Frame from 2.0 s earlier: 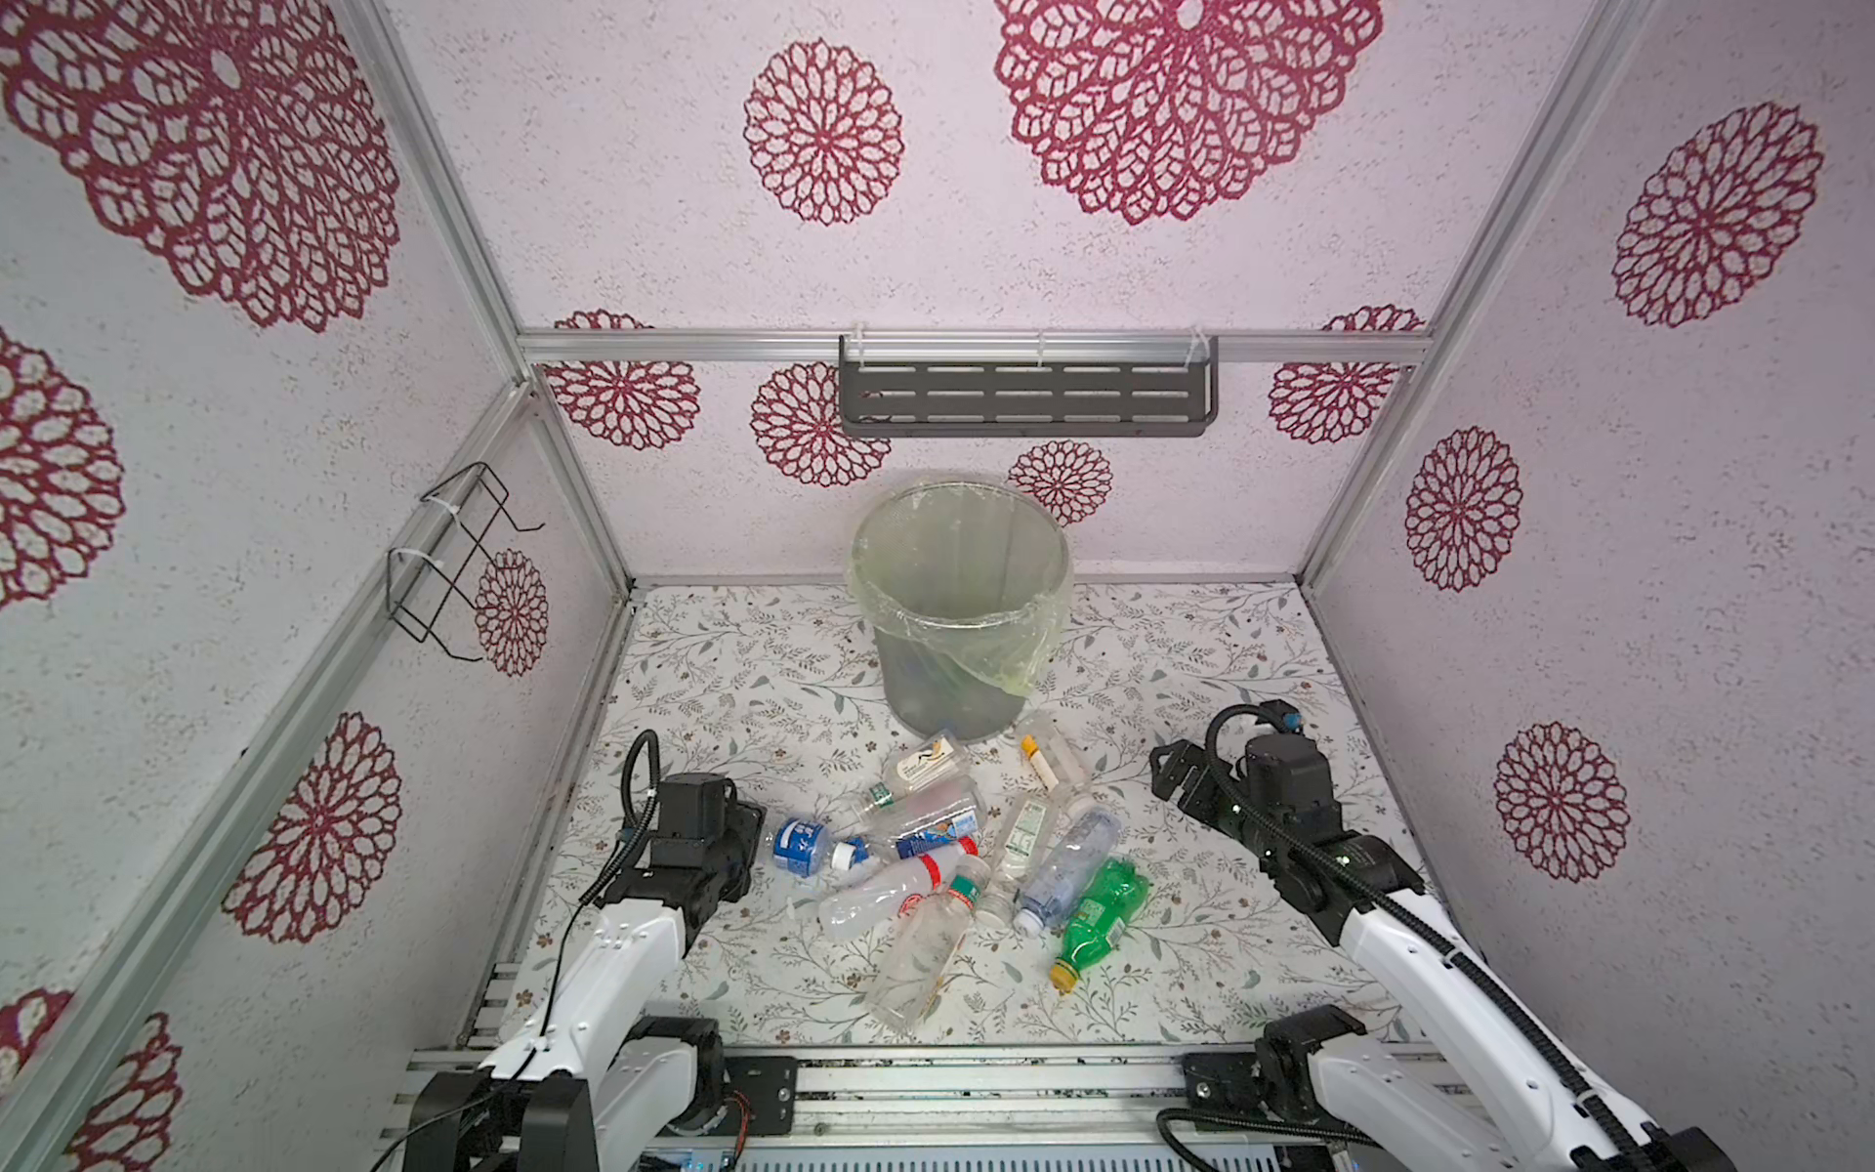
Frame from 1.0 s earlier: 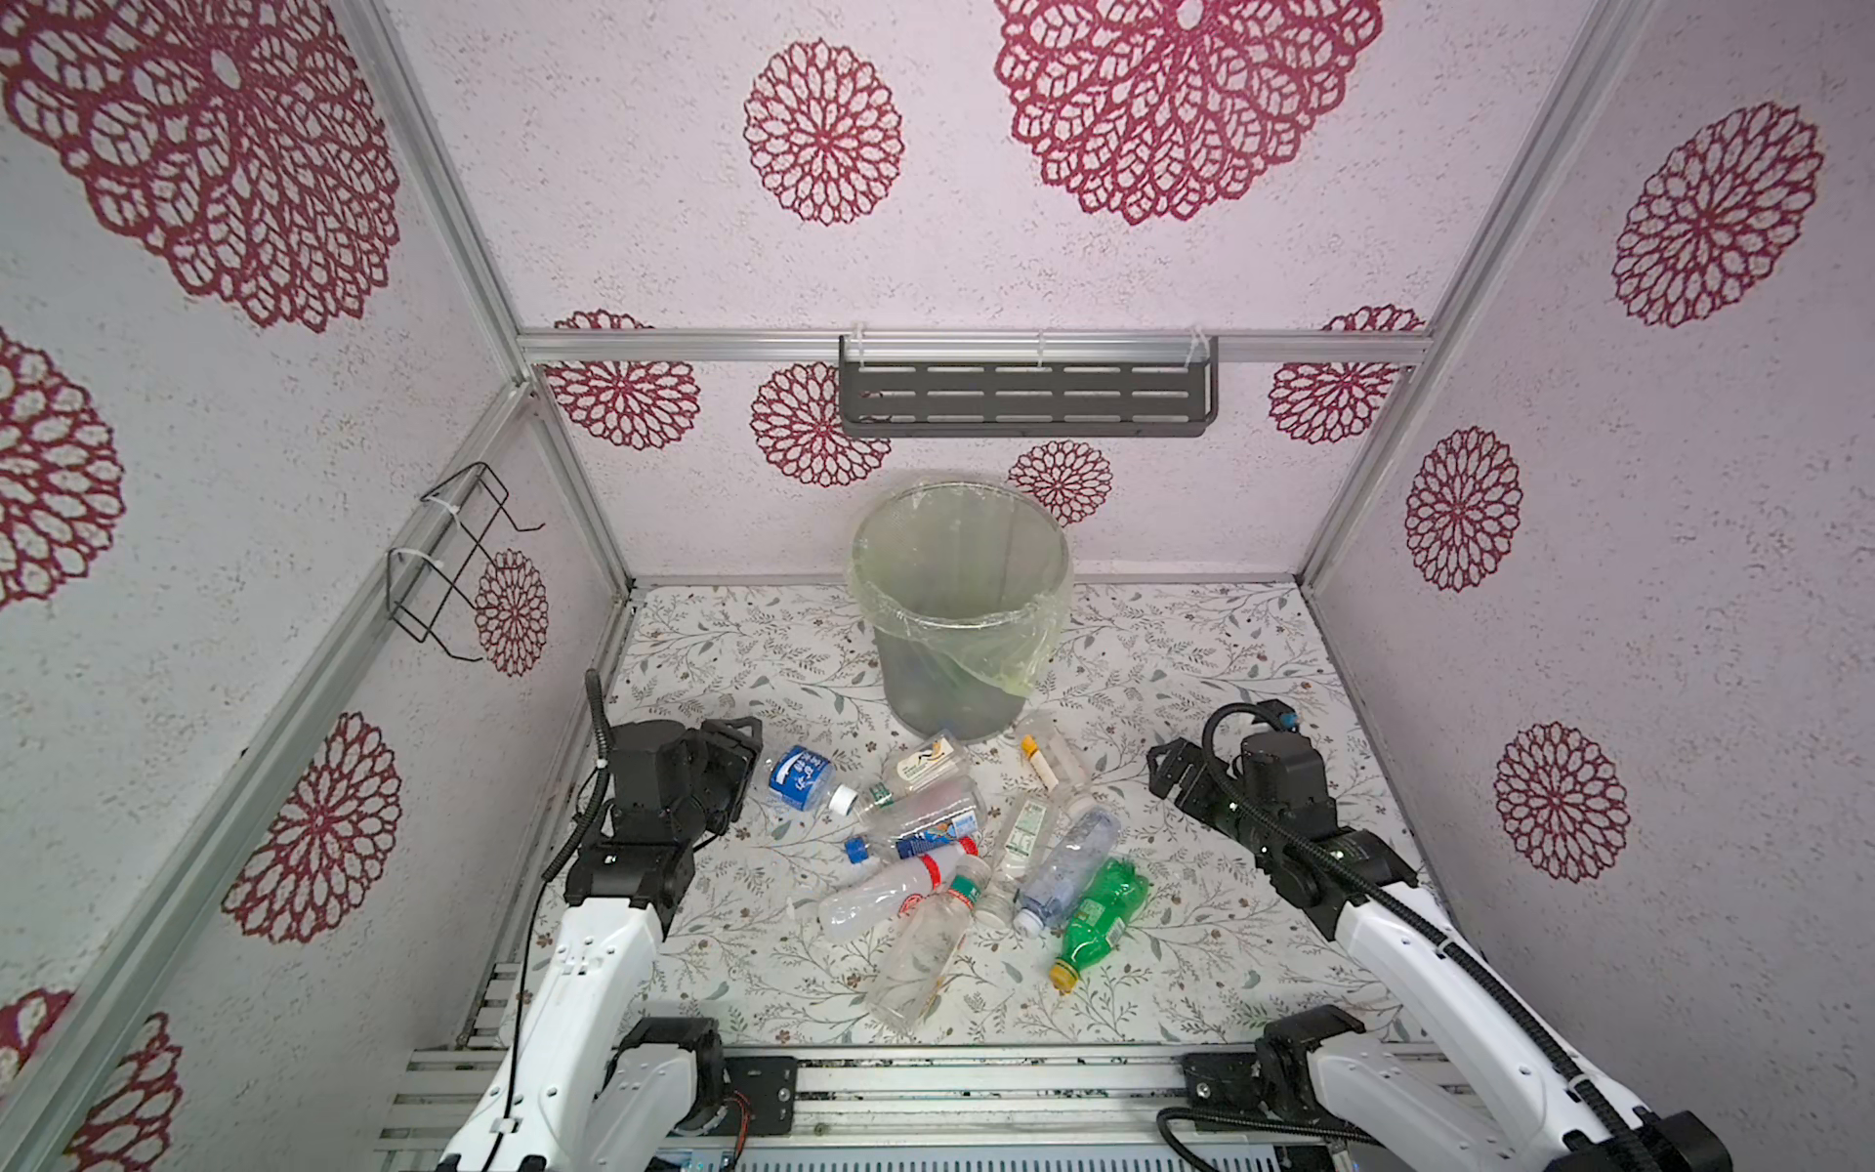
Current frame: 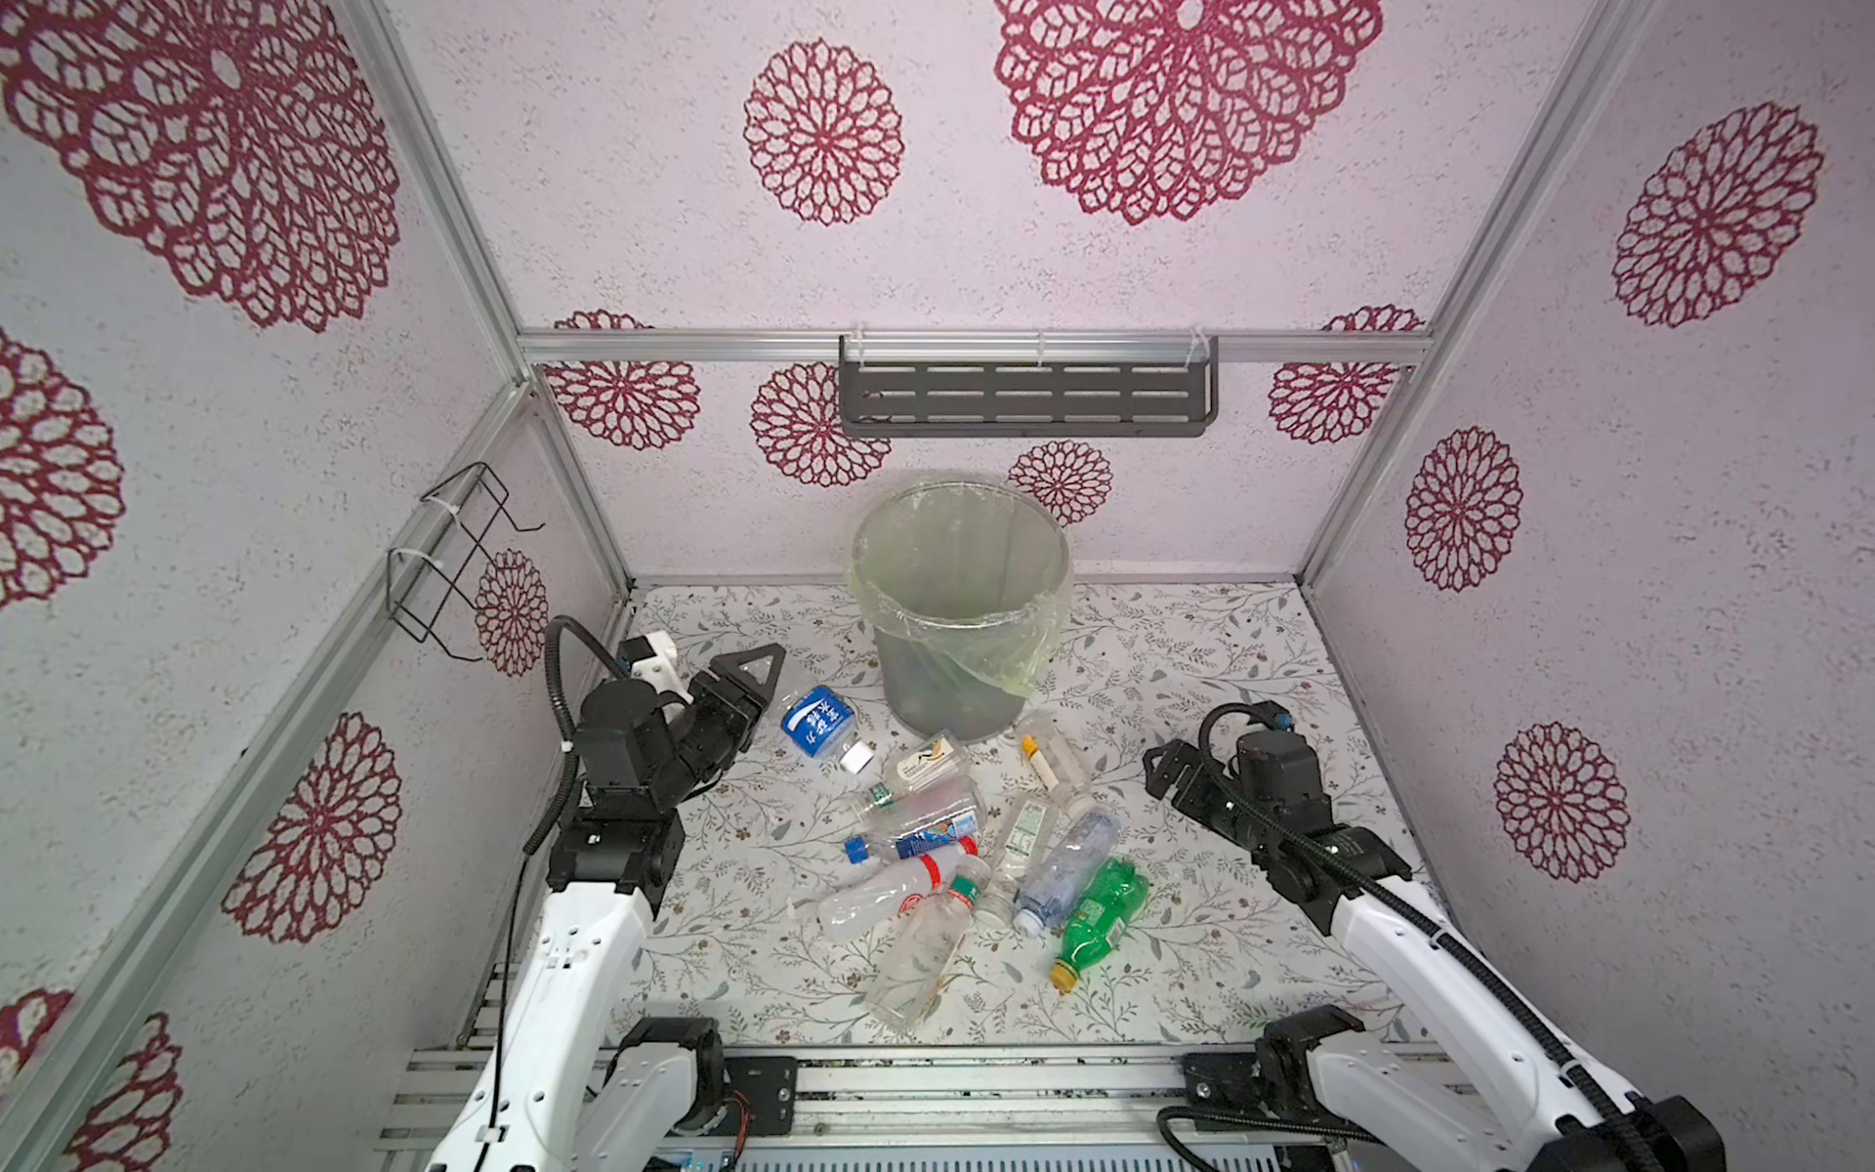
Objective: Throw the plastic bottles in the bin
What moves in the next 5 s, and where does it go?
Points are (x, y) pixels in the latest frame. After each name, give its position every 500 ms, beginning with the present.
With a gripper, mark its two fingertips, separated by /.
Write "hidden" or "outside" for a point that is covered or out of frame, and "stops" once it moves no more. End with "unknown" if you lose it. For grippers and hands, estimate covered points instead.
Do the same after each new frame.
blue-label bottle with white cap: (820, 724) (870, 589) hidden hidden hidden hidden hidden hidden hidden hidden hidden
robot's left gripper: (766, 681)/(780, 650) (856, 479)/(883, 440) (859, 450)/(902, 396) (855, 544)/(904, 509) (834, 631)/(886, 609) (814, 708)/(870, 687) (804, 750)/(861, 727) (788, 775)/(848, 747) (777, 790)/(838, 759) (775, 802)/(835, 769) (774, 807)/(833, 773)
robot's right gripper: (1147, 756)/(1208, 792) (1152, 752)/(1213, 788) (1171, 764)/(1235, 803) (1184, 781)/(1253, 820) (1190, 795)/(1260, 837) (1182, 810)/(1246, 860) (1164, 853)/(1220, 910) (1138, 856)/(1191, 911) (1115, 876)/(1166, 925) (1091, 886)/(1138, 929) (1083, 896)/(1121, 930)

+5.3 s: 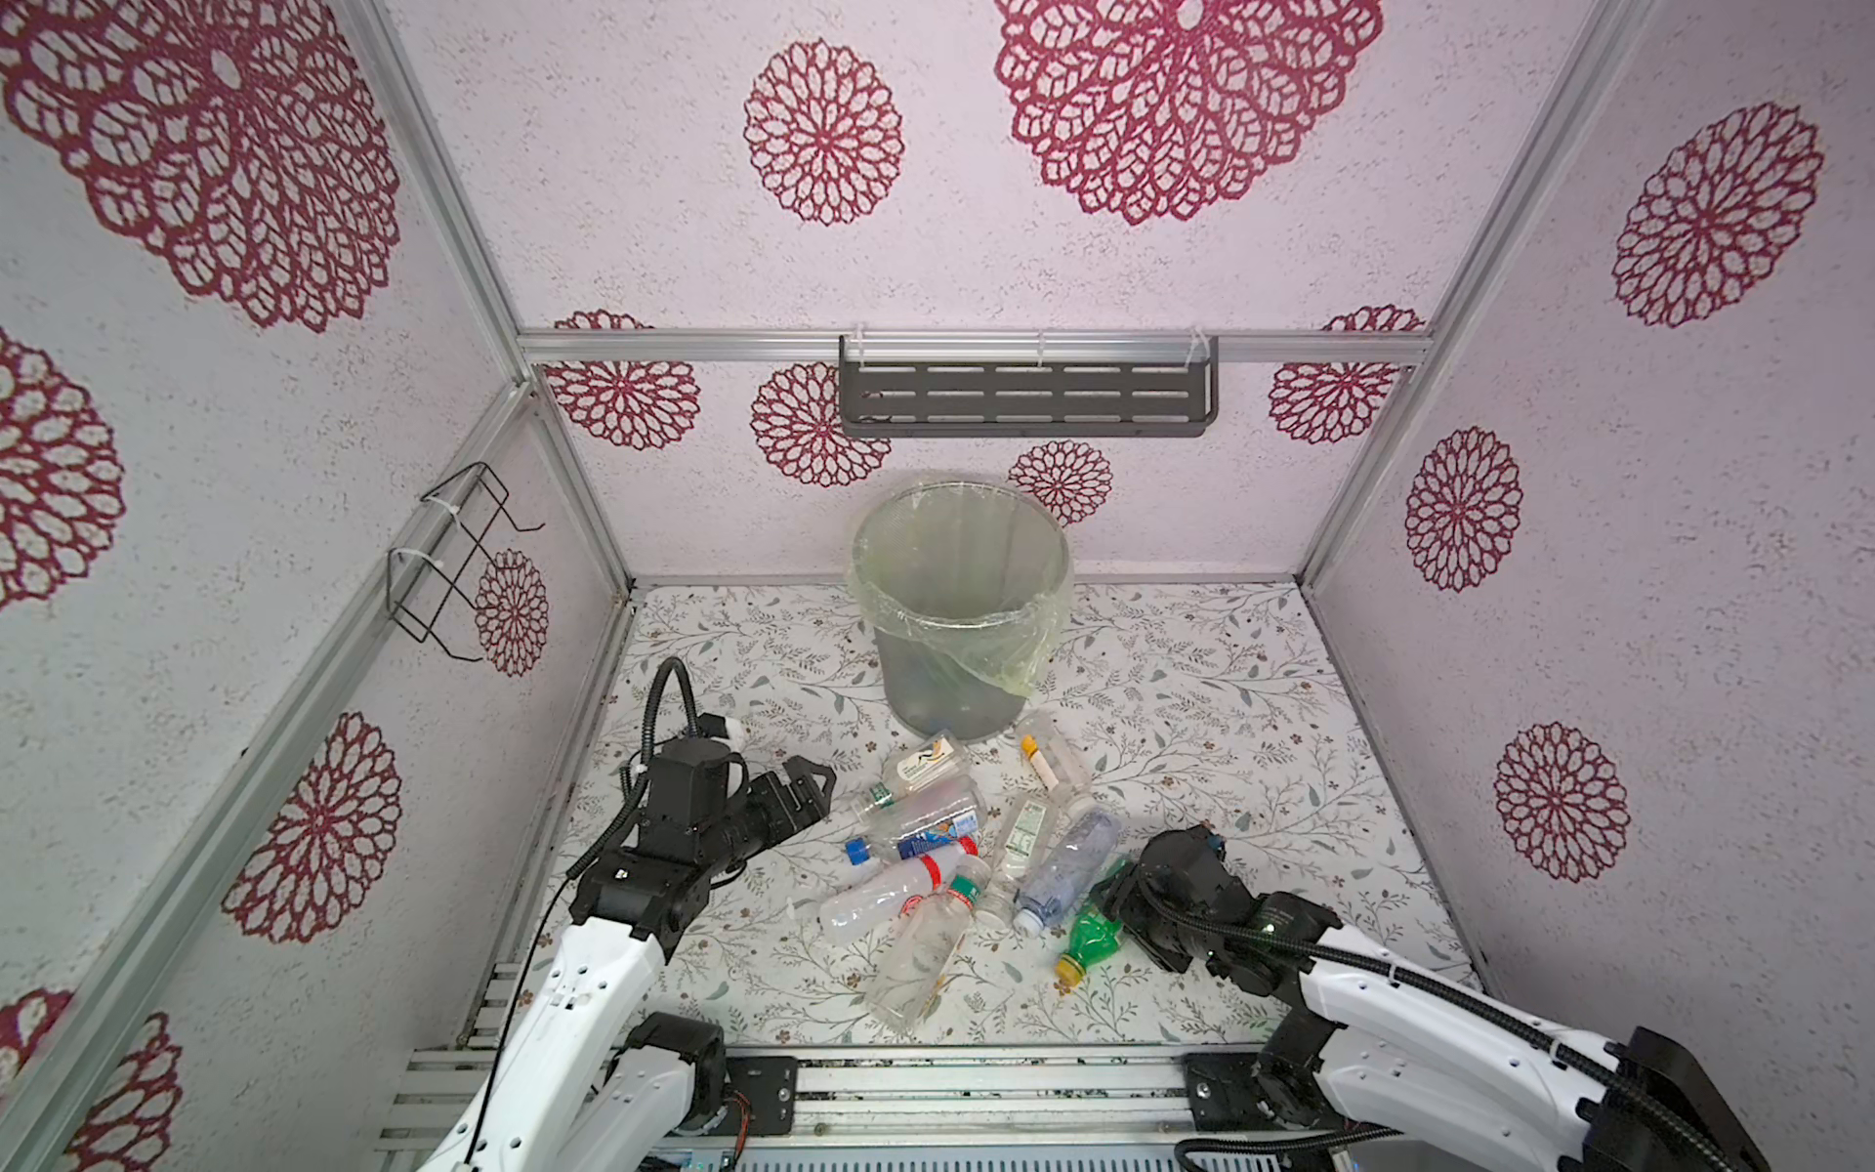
green bottle with yellow cap: (1102, 920) (1116, 907) (1132, 881) (1132, 830) (1116, 766) (1110, 728) (1098, 673) (1011, 582) (932, 591) (937, 616) (937, 612)
robot's left gripper: (775, 810)/(833, 775) (780, 810)/(837, 774) (781, 807)/(837, 767) (778, 792)/(826, 746) (773, 789)/(819, 741) (771, 788)/(816, 739) (765, 791)/(810, 742) (768, 793)/(810, 743) (769, 793)/(811, 746) (774, 791)/(817, 748) (789, 801)/(834, 761)
robot's right gripper: (1093, 893)/(1127, 925) (1111, 881)/(1146, 911) (1128, 859)/(1162, 888) (1131, 805)/(1163, 833) (1113, 748)/(1141, 775) (1096, 692)/(1120, 716) (1117, 695)/(1139, 718) (995, 435)/(1030, 480) (993, 542)/(1048, 566) (1062, 644)/(1122, 661) (1091, 707)/(1153, 729)

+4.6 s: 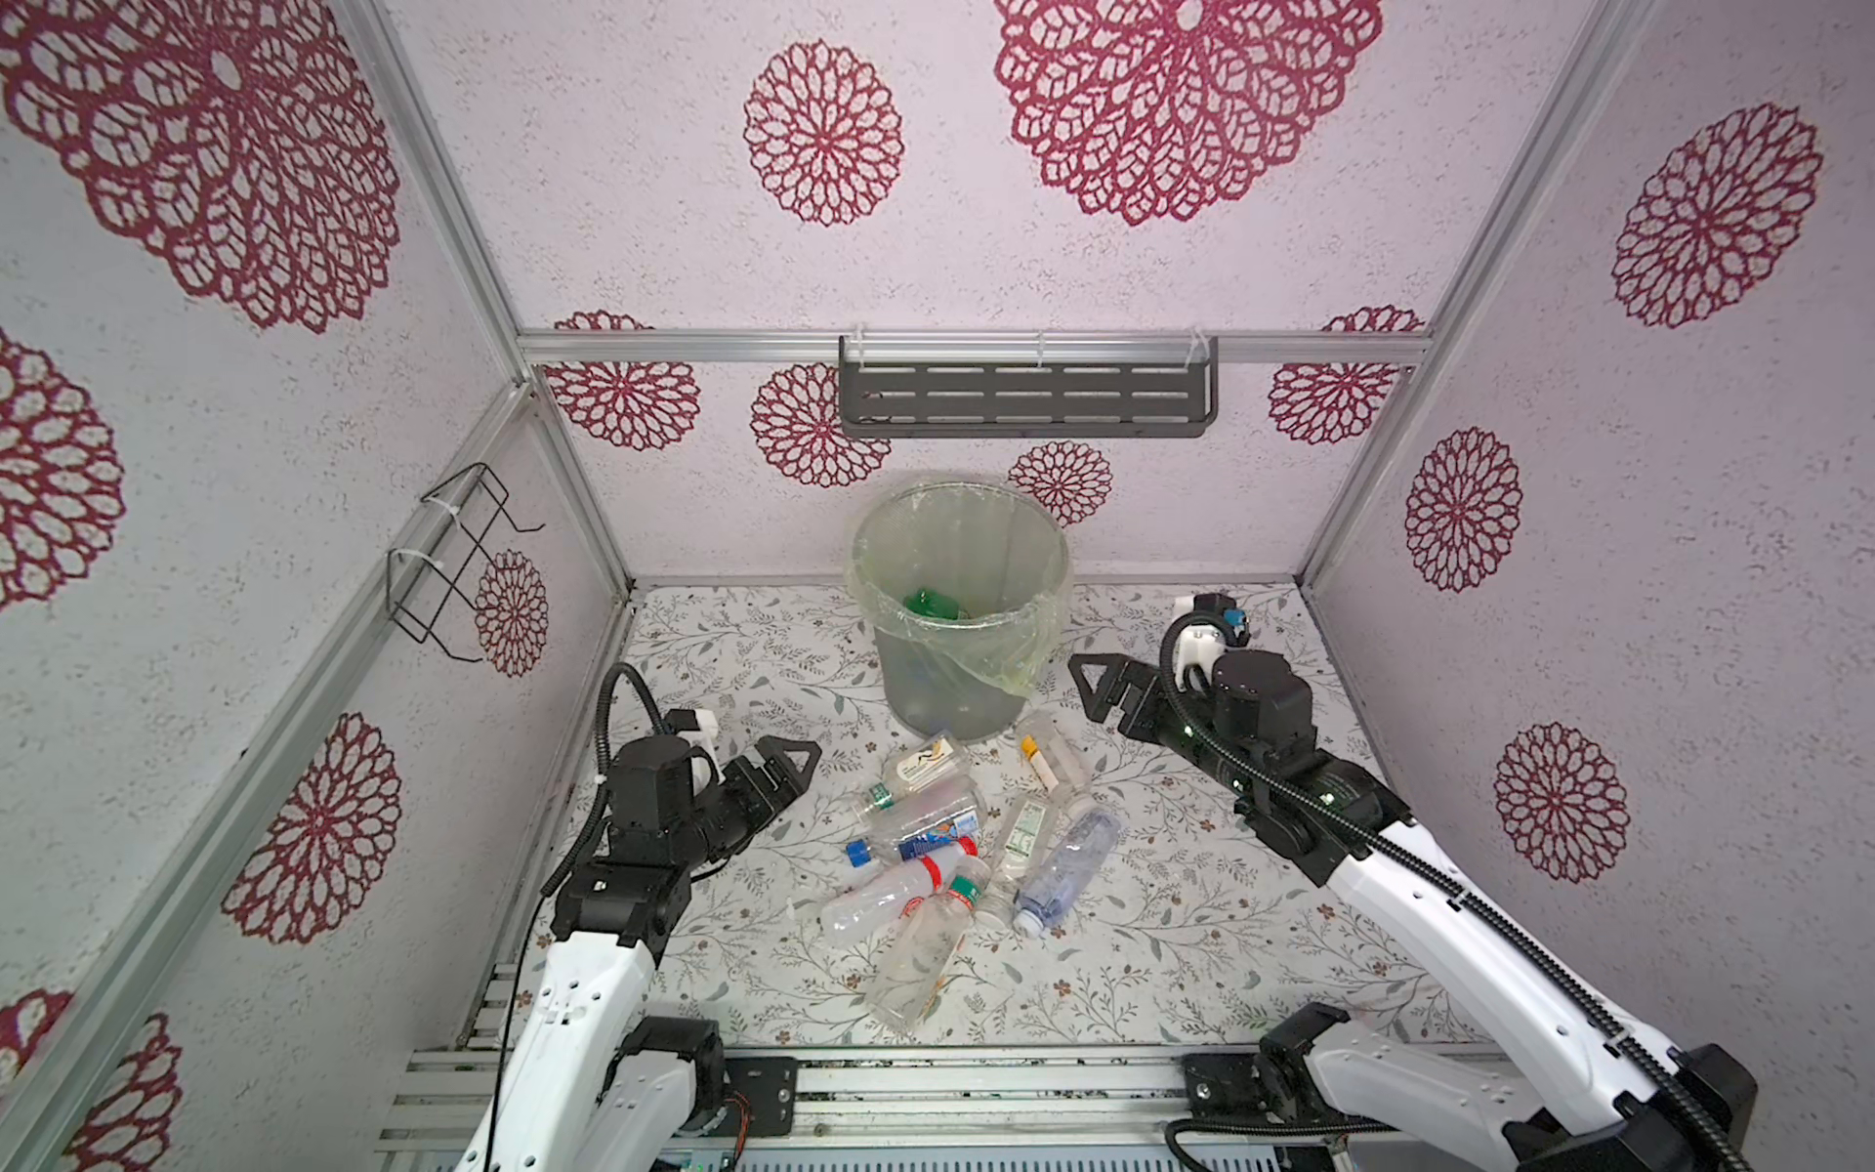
clear bottle with green neck band: (923, 952) (923, 952) (923, 952) (923, 952) (923, 952) (923, 952) (923, 952) (923, 952) (923, 952) (931, 937) (939, 904)
robot's left gripper: (776, 792)/(820, 749) (793, 811)/(840, 772) (807, 838)/(858, 804) (823, 868)/(882, 842) (863, 904)/(935, 898) (883, 919)/(963, 933) (885, 941)/(962, 966) (891, 954)/(955, 978) (899, 960)/(949, 977) (907, 944)/(955, 958) (917, 920)/(967, 932)
robot's right gripper: (1074, 660)/(1134, 677) (1097, 717)/(1158, 741) (1107, 751)/(1165, 783) (1115, 770)/(1170, 807) (1118, 779)/(1172, 817) (1121, 781)/(1175, 820) (1124, 781)/(1178, 820) (1124, 783)/(1179, 822) (1124, 791)/(1178, 830) (1131, 794)/(1185, 834) (1133, 809)/(1187, 850)

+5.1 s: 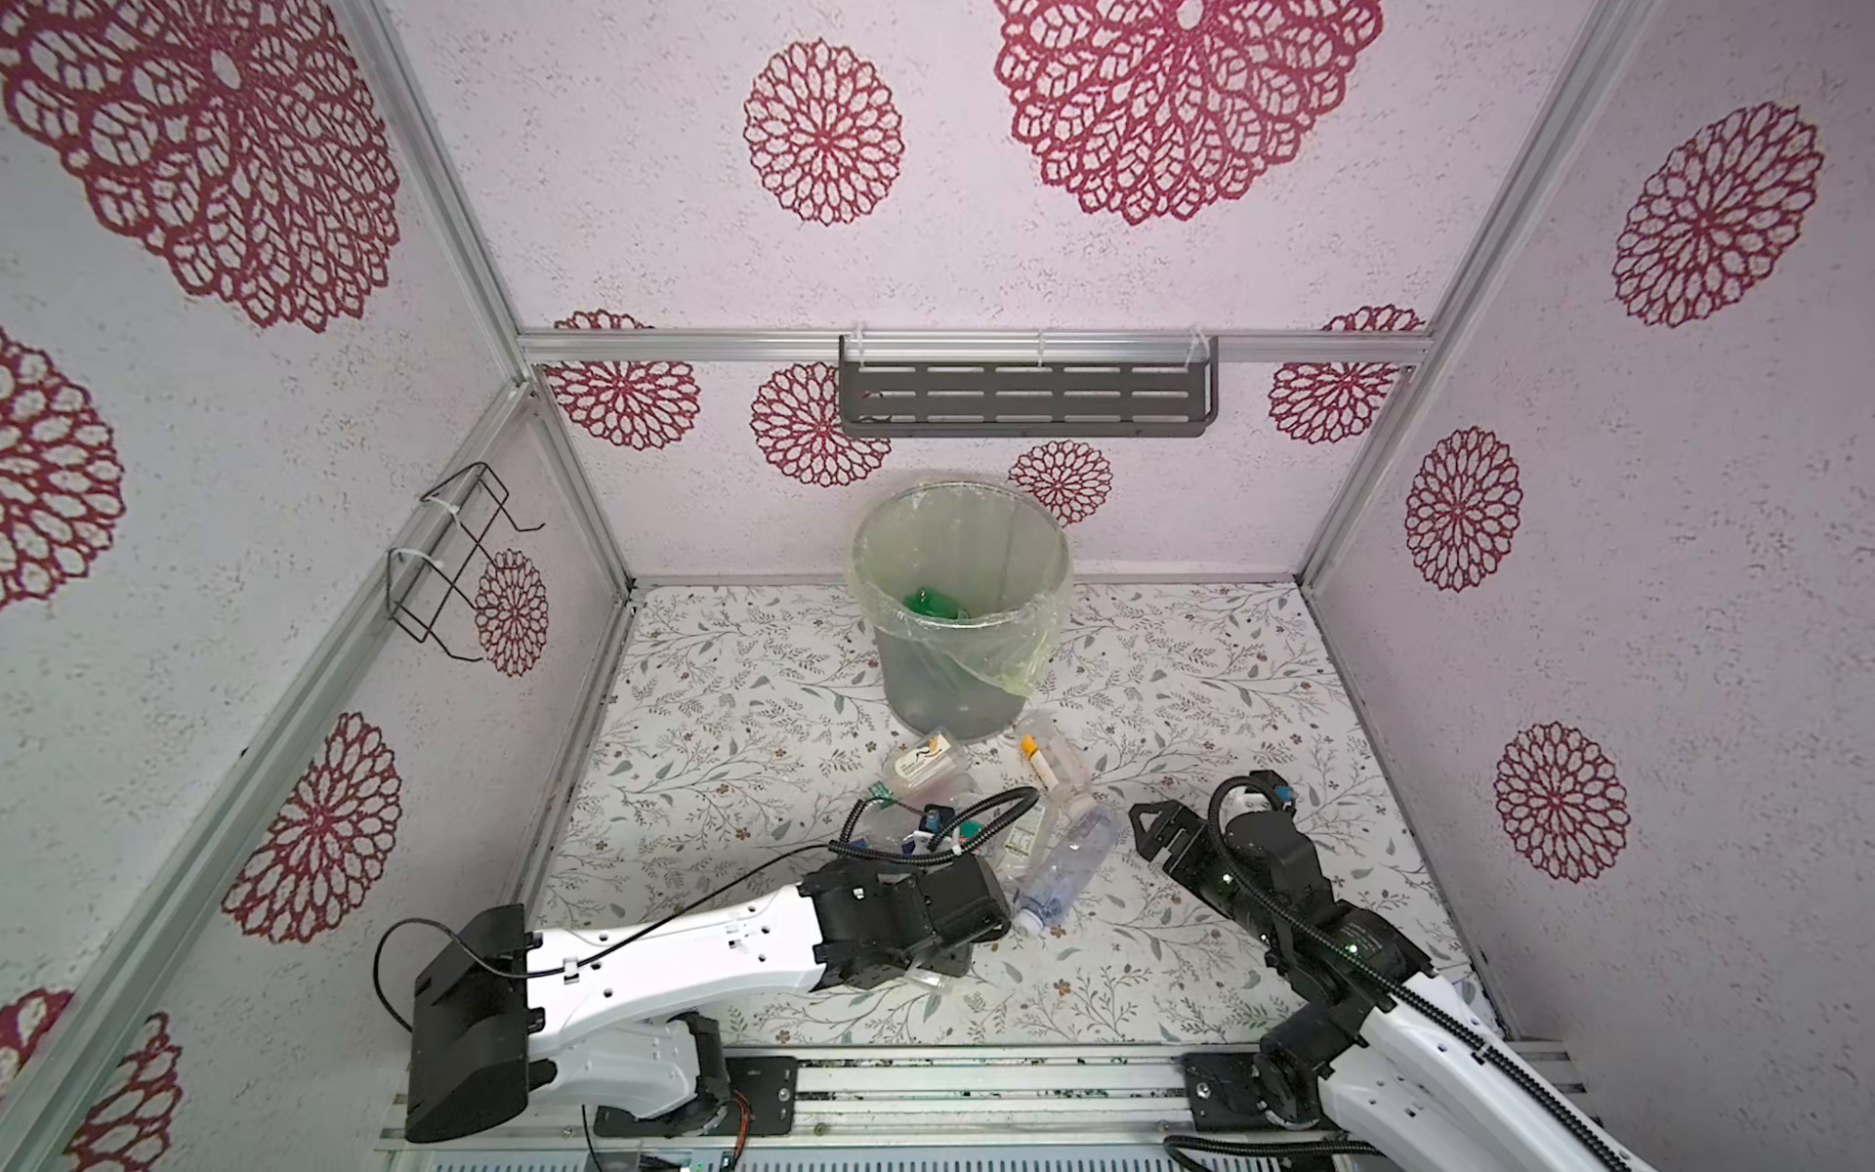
clear bottle with green neck band: (941, 900) (938, 872) (927, 806) (863, 729) (835, 669) (891, 527) (958, 604) (964, 618) stops
robot's left gripper: (917, 917)/(966, 928) (923, 892)/(972, 898) (911, 839)/(959, 841) (842, 762)/(887, 755) (810, 742)/(853, 731) (869, 570)/(921, 555) (865, 514)/(944, 488) (824, 629)/(901, 606) (804, 699)/(880, 677) (808, 721)/(886, 711) (812, 764)/(883, 747)
robot's right gripper: (1133, 811)/(1187, 851) (1134, 817)/(1187, 857) (1134, 827)/(1186, 869) (1129, 832)/(1181, 875) (1118, 815)/(1173, 856) (1122, 806)/(1178, 845) (1150, 799)/(1203, 839) (1146, 821)/(1202, 863) (1137, 835)/(1190, 878) (1133, 840)/(1185, 888) (1124, 848)/(1178, 900)

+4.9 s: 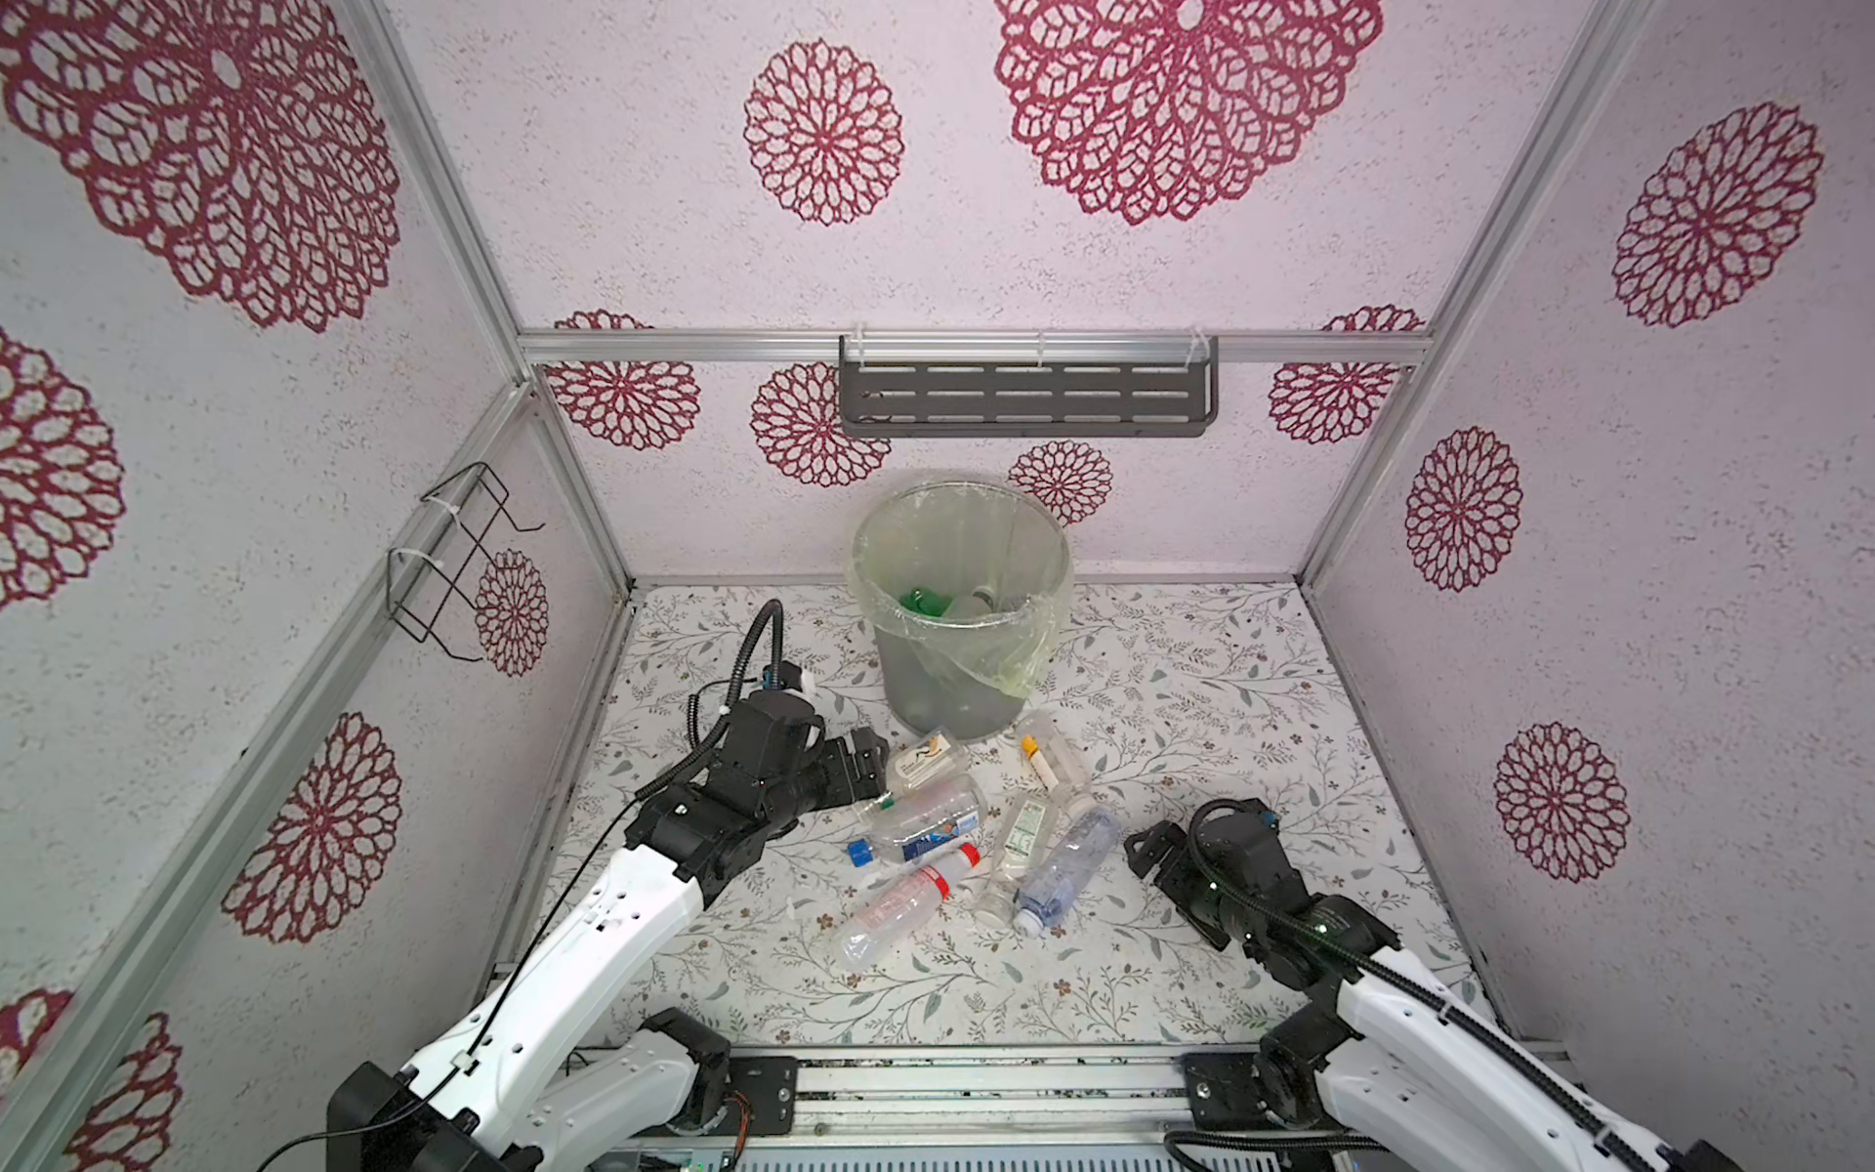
pale blue transparent bottle: (1066, 867) (1066, 867) (1066, 867) (1065, 867) (1063, 867) (1061, 867) (1079, 874) (1098, 869) (1102, 813) (1104, 767) (1100, 728)
robot's left gripper: (812, 762)/(885, 746) (807, 770)/(877, 749) (802, 774)/(871, 750) (801, 777)/(870, 752) (799, 781)/(867, 754) stops
robot's right gripper: (1128, 844)/(1180, 895) (1106, 829)/(1156, 877) (1092, 830)/(1129, 871) (1075, 838)/(1111, 878) (1059, 837)/(1094, 874) (1054, 840)/(1087, 875) (1078, 847)/(1104, 876) (1100, 840)/(1128, 867) (1096, 770)/(1126, 793) (1101, 729)/(1129, 753) (1100, 694)/(1127, 718)

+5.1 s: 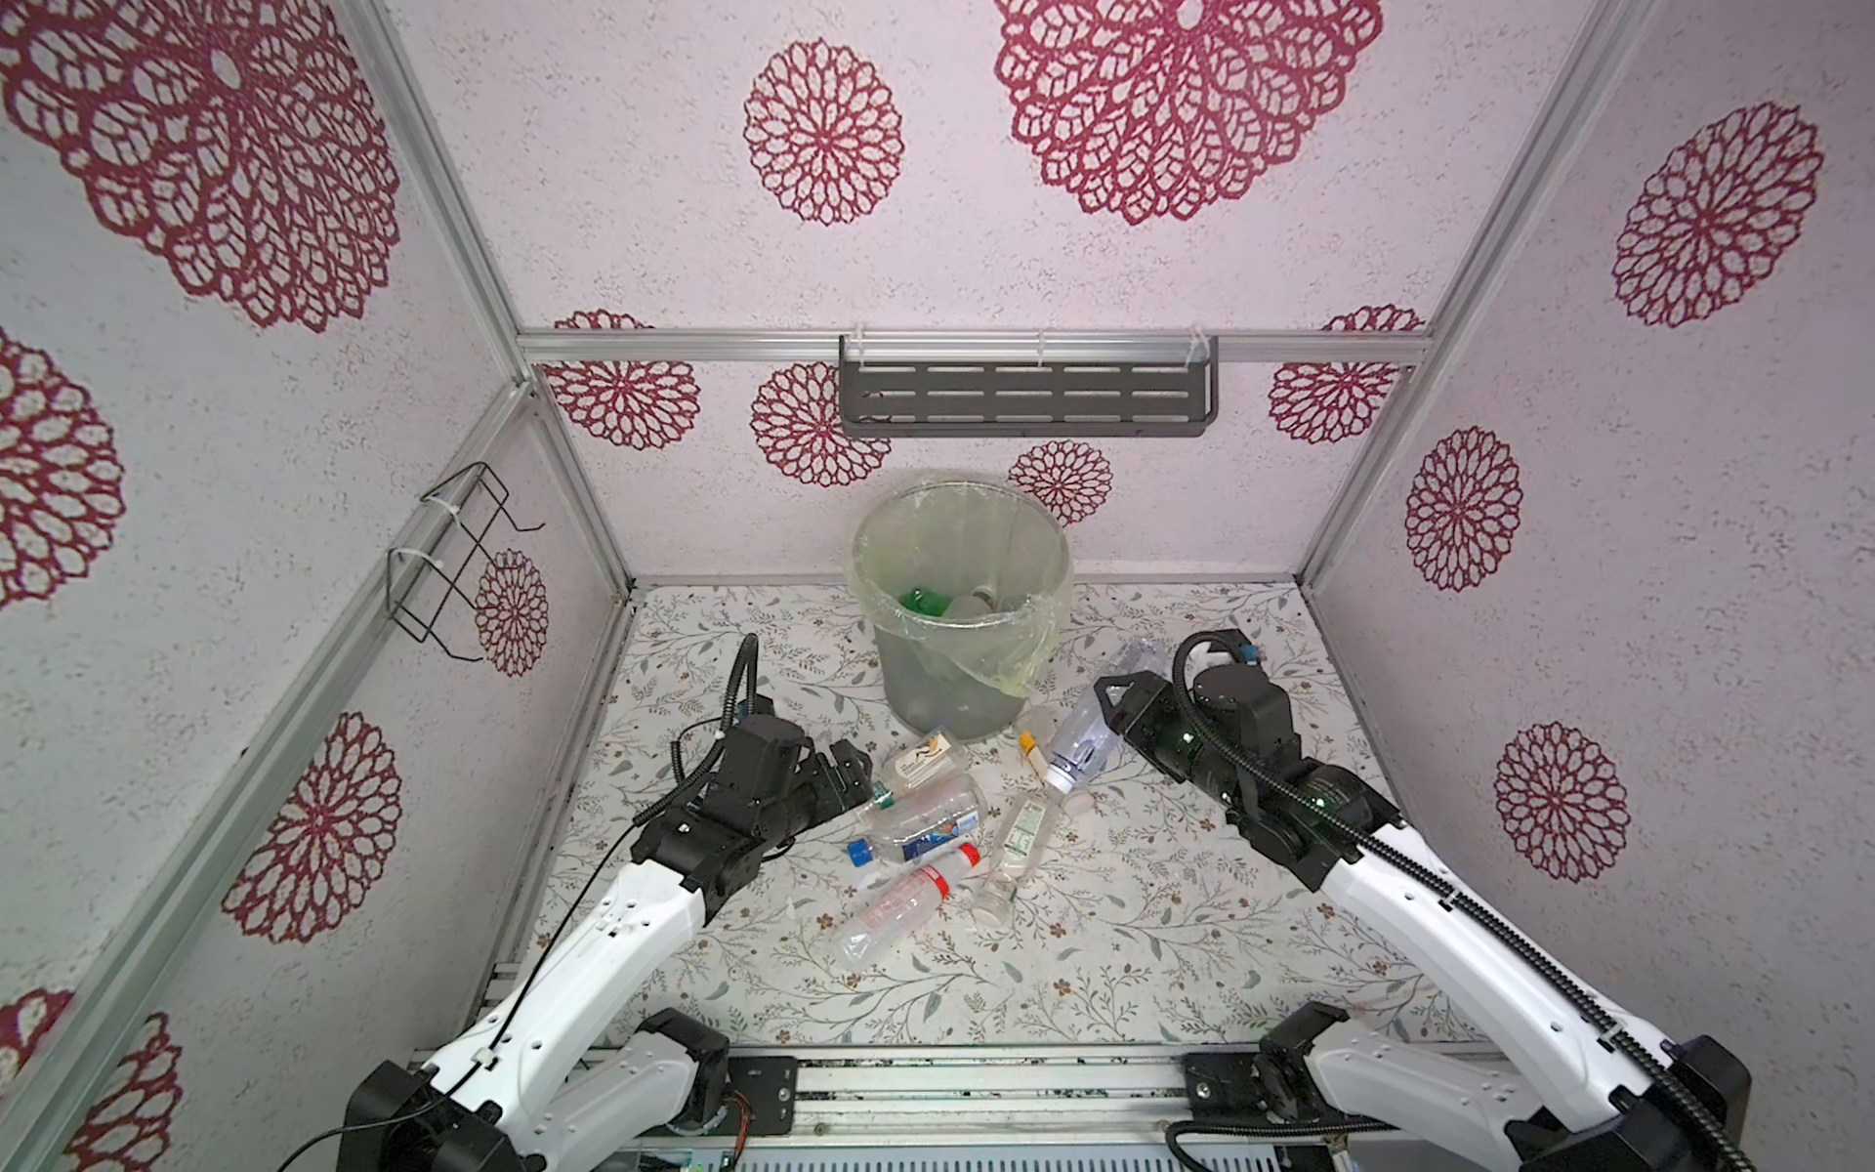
pale blue transparent bottle: (1099, 721) (1097, 664) (1072, 614) (1033, 567) (984, 544) (910, 598) stops
robot's left gripper: (803, 793)/(867, 761) (801, 797)/(865, 764) (798, 801)/(862, 769) (799, 803)/(863, 770) (797, 802)/(860, 769) (795, 803)/(858, 770) (808, 804)/(871, 774) (815, 807)/(877, 779) (826, 816)/(888, 791) (841, 845)/(908, 829) (852, 866)/(922, 857)
robot's right gripper: (1099, 683)/(1125, 707) (1091, 634)/(1117, 657) (1105, 629)/(1131, 650) (1127, 663)/(1150, 682) (984, 452)/(1028, 492) (1027, 528)/(1080, 558) (1069, 624)/(1129, 646) (1084, 670)/(1145, 694) (1092, 714)/(1153, 741) (1093, 727)/(1155, 756) (1096, 732)/(1157, 763)

